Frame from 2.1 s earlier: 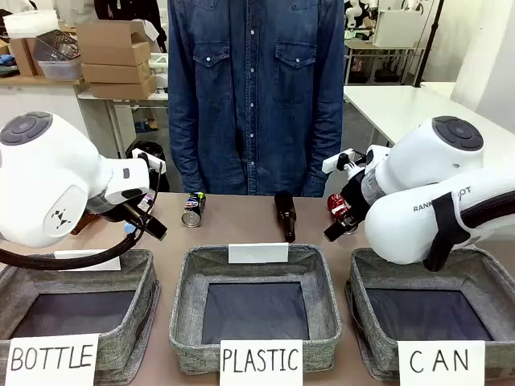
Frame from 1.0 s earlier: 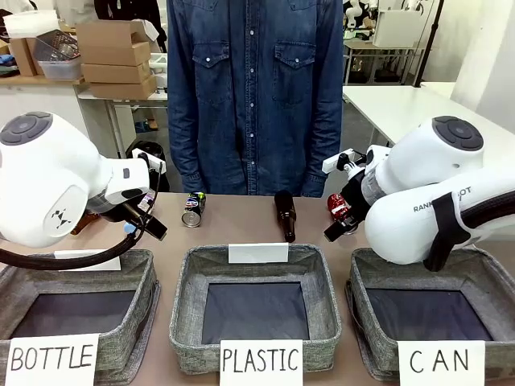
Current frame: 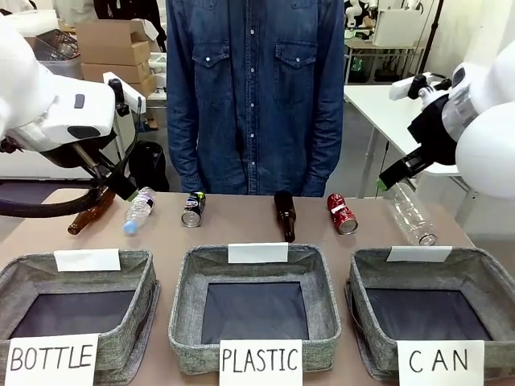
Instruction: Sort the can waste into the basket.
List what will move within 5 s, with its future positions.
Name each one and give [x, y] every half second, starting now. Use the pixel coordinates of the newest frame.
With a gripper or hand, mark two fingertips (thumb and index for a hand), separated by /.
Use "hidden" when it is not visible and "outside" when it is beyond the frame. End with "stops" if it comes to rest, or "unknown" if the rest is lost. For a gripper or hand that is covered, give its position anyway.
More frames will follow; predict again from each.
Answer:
large clear plastic bottle: [411, 214] [411, 214] [411, 214] [411, 214] [411, 214] [412, 214] [378, 177] [291, 82] [270, 74] [259, 207] [252, 305]
hand on the right: outside outside outside outside [323, 166]/[328, 175] [396, 195]/[430, 197] [364, 176]/[385, 182] [297, 79]/[275, 106] [279, 70]/[250, 104] [257, 201]/[262, 226] [246, 255]/[269, 270]
robot's left gripper: [132, 197]/[104, 170] [83, 178]/[64, 183] [43, 127]/[51, 166] [32, 123]/[44, 159] [52, 123]/[54, 155] [149, 146]/[123, 161] [167, 158]/[140, 170] [185, 164]/[161, 178] [74, 109]/[61, 139] [81, 118]/[70, 149] [73, 114]/[62, 145]
robot's right gripper: [412, 169]/[380, 184] [435, 183]/[426, 164] [480, 166]/[493, 123] [476, 177]/[489, 133] stops

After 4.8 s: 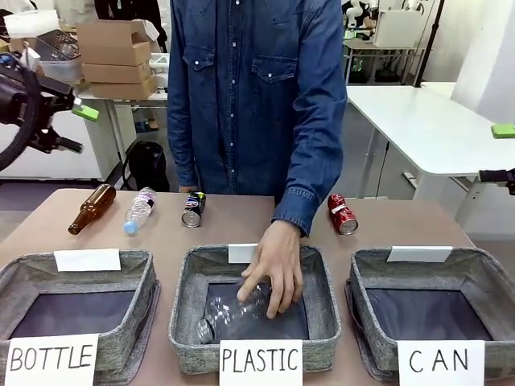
black Pepsi can: [194, 209] [194, 209] [194, 209] [194, 209] [194, 209] [194, 209] [195, 209] [195, 208] [146, 191] [121, 200] [96, 209]
dark brown glass bottle: [285, 215] [285, 215] [285, 215] [285, 215] [285, 215] [285, 215] [285, 215] [285, 215] [278, 207] [270, 158] [262, 108]
hand on the right: [241, 298]/[271, 316] [255, 191]/[265, 202] [277, 174]/[280, 183] outside outside outside [286, 199]/[293, 208] [274, 194]/[293, 208] [266, 200]/[290, 215] [267, 153]/[281, 167] [268, 105]/[271, 119]
robot's left gripper: [95, 118]/[82, 147] [61, 117]/[51, 149] [147, 144]/[122, 165] [192, 184]/[161, 189] [205, 203]/[174, 206] [196, 210]/[188, 211] [201, 209]/[197, 209] [203, 208]/[192, 208] [154, 193]/[142, 191] [51, 216]/[52, 205] [35, 233]/[50, 221]

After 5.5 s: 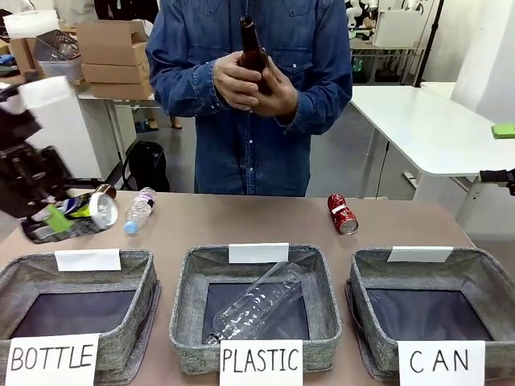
black Pepsi can: [71, 217] [105, 209] hidden hidden hidden hidden [80, 250] [229, 263] [377, 275] [429, 286] [415, 295]
dark brown glass bottle: [254, 59] [193, 93] [105, 245] [90, 279] [78, 306] stops
hand on the left: [245, 54]/[262, 77] [210, 94]/[199, 116] [122, 232]/[91, 250] [142, 202]/[110, 215] [168, 181]/[140, 190] [205, 195]/[199, 201] outside outside outside outside outside
hand on the right: [269, 58]/[262, 72] [278, 182]/[277, 189] [303, 199]/[308, 206] [304, 201]/[309, 208] [304, 202]/[310, 209] outside [299, 203]/[304, 211] outside outside outside outside
robot's left gripper: [60, 230]/[73, 218] [80, 215]/[96, 202] outside outside outside outside [113, 254]/[121, 237] [342, 278]/[338, 263] [444, 290]/[435, 276] [443, 287]/[434, 272] [458, 295]/[439, 260]
robot's right gripper: [478, 176]/[491, 132] [478, 176]/[491, 132] [478, 176]/[491, 132] [478, 176]/[491, 132] [478, 176]/[491, 132] [478, 176]/[491, 132] [513, 165]/outside outside outside stops

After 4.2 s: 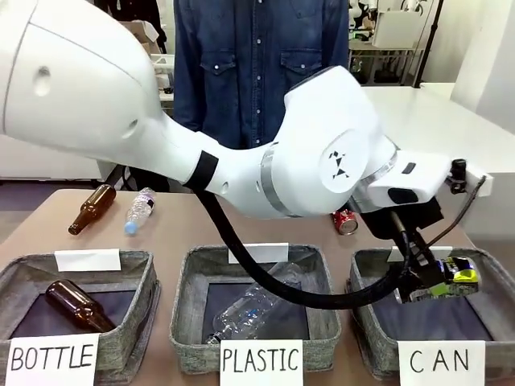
small plastic bottle with blue cap: [140, 210] [142, 211] [145, 212] hidden hidden [240, 101] [222, 206] [206, 312] stops
black Pepsi can: [437, 280] [424, 290] [410, 299] [405, 303] stops
hand on the left: outside outside [159, 213]/[134, 211] outside outside [231, 96]/[256, 120] [233, 186]/[239, 212] [232, 259]/[219, 282] [220, 190]/[205, 194] outside outside
robot's left gripper: [442, 289]/[433, 275] [447, 287]/[435, 265] [455, 291]/[440, 261] [456, 281]/[432, 244] [391, 193]/[353, 170] [91, 132]/[66, 145] outside/[2, 145] outside stops
robot's right gripper: outside outside outside outside outside [485, 152]/[496, 93] [443, 127]/[457, 63] [443, 123]/[457, 58] [443, 123]/[457, 58] [434, 132]/[439, 71] [375, 164]/[344, 146]

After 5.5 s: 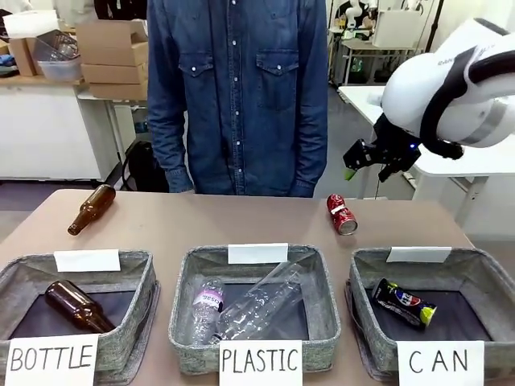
amber glass bottle: [93, 209] [93, 209] [110, 205] [192, 172] [251, 78] [238, 94] [117, 204] [55, 313] [44, 317] stops
black Pepsi can: [405, 303] [405, 303] [405, 303] [405, 303] [405, 303] [405, 303] [405, 303] [405, 303] [404, 307] [403, 320] [402, 321]
dented red soda can: [342, 214] [342, 214] [342, 214] [342, 214] [342, 216] [343, 216] [363, 193] [422, 188] [432, 235] [409, 293] [413, 300]
hand on the left: [194, 203]/[188, 211] [169, 180]/[159, 191] [125, 207]/[97, 211] [193, 162]/[179, 181] [239, 73]/[255, 83] [228, 81]/[241, 100] [134, 203]/[109, 220] [63, 297]/[39, 330] [83, 287]/[64, 311] [175, 189]/[165, 198] [194, 200]/[188, 207]
robot's right gripper: [380, 180]/[347, 177] [368, 196]/[337, 197] [354, 212]/[325, 213] [350, 217]/[326, 218] [340, 222]/[335, 222] [345, 222]/[331, 222] [366, 197]/[351, 198] [436, 200]/[421, 201] [446, 228]/[423, 233] stops

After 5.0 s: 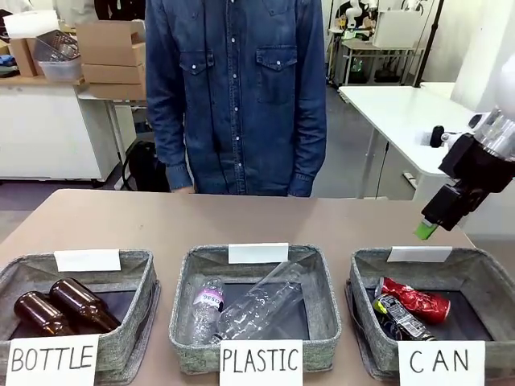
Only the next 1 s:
robot's right gripper: [443, 226]/[419, 232] [421, 181]/[410, 151] [418, 183]/[406, 154]

